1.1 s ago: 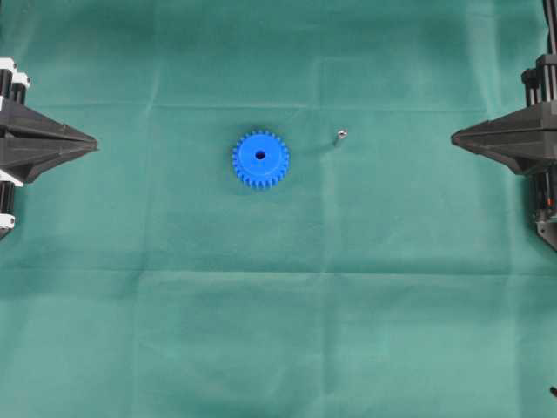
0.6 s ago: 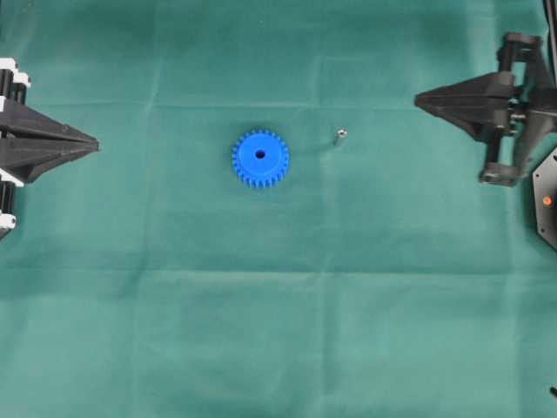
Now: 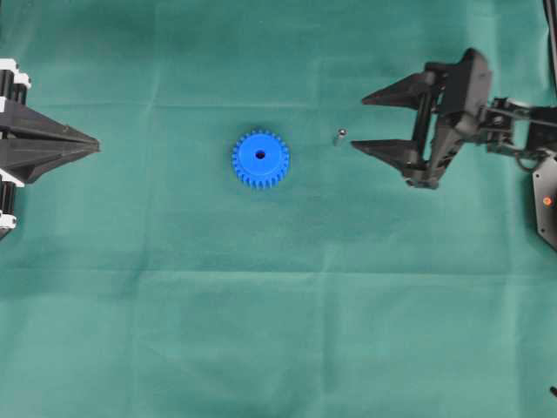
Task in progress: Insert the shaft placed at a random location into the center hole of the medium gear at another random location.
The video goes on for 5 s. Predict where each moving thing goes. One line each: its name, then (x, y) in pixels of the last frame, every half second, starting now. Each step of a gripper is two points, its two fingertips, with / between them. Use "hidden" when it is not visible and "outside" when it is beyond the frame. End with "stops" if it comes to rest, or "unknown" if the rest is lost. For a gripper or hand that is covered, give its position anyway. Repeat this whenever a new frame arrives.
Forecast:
small metal shaft: (340, 138) (340, 138) (340, 137) (340, 135) (345, 125) (351, 116) (333, 122) (289, 133) (260, 141) (260, 145) (259, 148)
robot's right gripper: (349, 144)/(359, 98) (326, 150)/(336, 108) (331, 138)/(336, 118) (332, 132)/(334, 124) (335, 118)/(337, 110) (343, 110)/(345, 101) (323, 120)/(324, 112) (269, 133)/(270, 125) (247, 136)/(248, 127) (247, 137)/(248, 128) (247, 144)/(248, 136)

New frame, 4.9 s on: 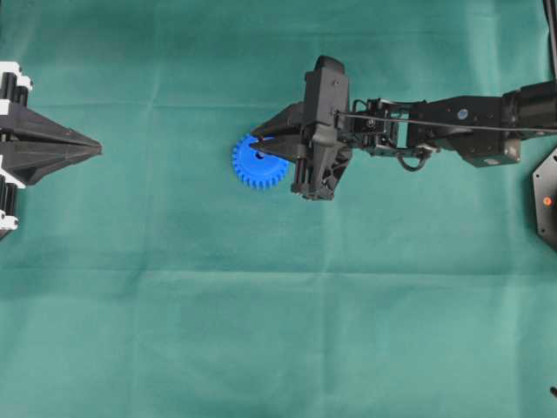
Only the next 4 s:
robot's right gripper: (247, 143)/(248, 135) (246, 146)/(247, 138) (245, 145)/(246, 137) (243, 141)/(244, 132) (246, 146)/(247, 138) (247, 150)/(248, 142) (249, 154)/(250, 146) (248, 159)/(250, 140) (243, 169)/(249, 126)

